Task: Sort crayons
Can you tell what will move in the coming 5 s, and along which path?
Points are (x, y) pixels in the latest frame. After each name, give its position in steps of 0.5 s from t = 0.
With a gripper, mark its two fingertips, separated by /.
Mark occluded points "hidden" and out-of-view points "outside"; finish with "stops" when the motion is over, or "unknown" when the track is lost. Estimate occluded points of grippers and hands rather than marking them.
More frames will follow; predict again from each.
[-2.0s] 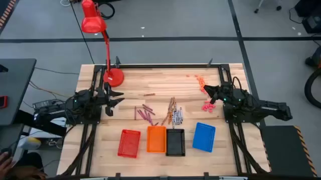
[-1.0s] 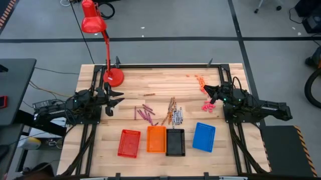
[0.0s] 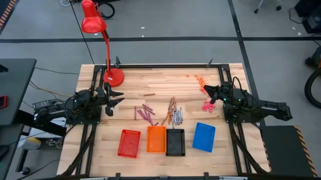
light gray crayon: (181, 114) (181, 114) (181, 114) (181, 114) (181, 114) (181, 114) (181, 114) (181, 114) (182, 114) (188, 114) (195, 114)
light gray crayon: (179, 116) (179, 116) (179, 116) (179, 116) (179, 116) (179, 116) (179, 116) (179, 116) (180, 116) (184, 116) (187, 117)
robot's left gripper: (124, 94)/(124, 98) (124, 94)/(124, 98) (123, 93)/(123, 97) (117, 88)/(117, 92) (115, 87)/(115, 91) (125, 90)/(125, 94) (133, 89)/(134, 92) stops
robot's right gripper: (204, 86)/(204, 85) (204, 86)/(204, 85) (204, 86)/(204, 85) (206, 82)/(206, 81) (195, 90)/(195, 89) (178, 95)/(178, 93) (170, 101)/(170, 99) (168, 105)/(168, 101) (171, 105)/(169, 102) (171, 105)/(170, 102) (171, 104)/(171, 104)

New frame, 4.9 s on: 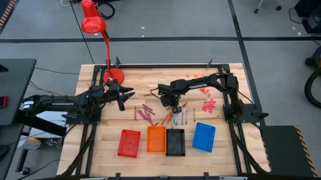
light gray crayon: (194, 114) (198, 114) hidden (201, 114) (201, 114) (201, 114) hidden (201, 116) hidden (203, 118) hidden
robot's left gripper: (134, 89)/(135, 92) (133, 87)/(135, 91) (131, 82)/(132, 87) (128, 80)/(130, 84) (129, 81)/(131, 85) (130, 82)/(131, 86) (130, 82)/(131, 86) (130, 82)/(131, 86) (130, 82)/(131, 86) (130, 82)/(131, 86) (132, 86)/(133, 91)
robot's right gripper: (171, 104)/(171, 104) (171, 105)/(171, 104) (186, 120)/(186, 119) (201, 137)/(202, 136) (204, 141)/(205, 141) (203, 134)/(207, 132) (201, 118)/(205, 116) (201, 117)/(204, 115) (201, 115)/(205, 114) (202, 116)/(202, 116) (184, 114)/(185, 113)

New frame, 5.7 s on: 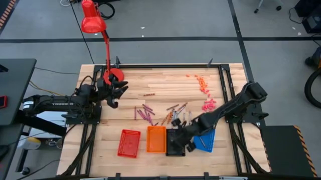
orange-brown crayon: (149, 94) (149, 94) (149, 94) (149, 94) (149, 94) (149, 95) (149, 99) (149, 102) hidden hidden hidden
robot's left gripper: (128, 82)/(128, 86) (132, 86)/(131, 90) (143, 96)/(144, 99) (148, 93)/(149, 96) (149, 92)/(150, 95) (148, 96)/(148, 98) (146, 100)/(147, 101) (151, 109)/(152, 110) (153, 129)/(153, 129) (151, 131)/(152, 131) (156, 133)/(156, 133)
robot's right gripper: (174, 140)/(174, 139) (176, 140)/(173, 137) (181, 119)/(180, 115) (186, 110)/(186, 107) (183, 110)/(183, 107) (181, 110)/(181, 106) (178, 105)/(178, 101) (177, 104)/(178, 100) (178, 104)/(178, 101) (177, 104)/(178, 101) (176, 108)/(177, 104)

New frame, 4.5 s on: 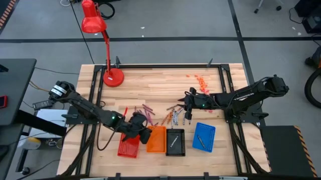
robot's left gripper: (151, 131)/(152, 131) (156, 133)/(156, 133) (157, 138)/(158, 138) (159, 139)/(161, 139) (160, 137)/(163, 139) (157, 124)/(158, 126) (143, 114)/(144, 116) (132, 113)/(134, 115) (132, 112)/(137, 115) (131, 112)/(136, 114) (133, 114)/(134, 115)
robot's right gripper: (177, 104)/(178, 101) (176, 108)/(177, 104) (178, 115)/(179, 111) (180, 119)/(180, 115) (180, 121)/(180, 117) (181, 125)/(180, 121) (182, 122)/(182, 118) (181, 121)/(181, 117) (182, 124)/(181, 120) stops

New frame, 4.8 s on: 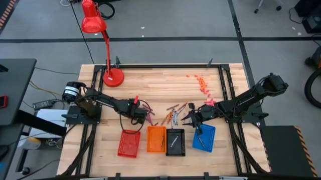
purple crayon: hidden hidden hidden hidden hidden hidden hidden (134, 124) (132, 132) hidden hidden
robot's left gripper: (133, 114)/(135, 115) (133, 115)/(134, 115) (135, 114)/(135, 115) (137, 109)/(137, 109) (138, 105)/(138, 106) (138, 109)/(138, 109) (136, 119)/(136, 119) (133, 128)/(133, 128) (131, 137)/(131, 138) (130, 142)/(130, 142) (129, 143)/(129, 143)

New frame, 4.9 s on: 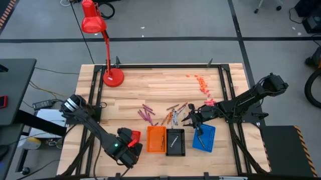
robot's left gripper: (129, 143)/(129, 143) (127, 145)/(128, 145) (127, 145)/(128, 145) (127, 144)/(128, 145) (127, 144)/(129, 144) (130, 136)/(133, 137) (136, 125)/(138, 126) (141, 116)/(143, 117) (147, 108)/(148, 110) (150, 102)/(151, 105) (153, 104)/(153, 106)

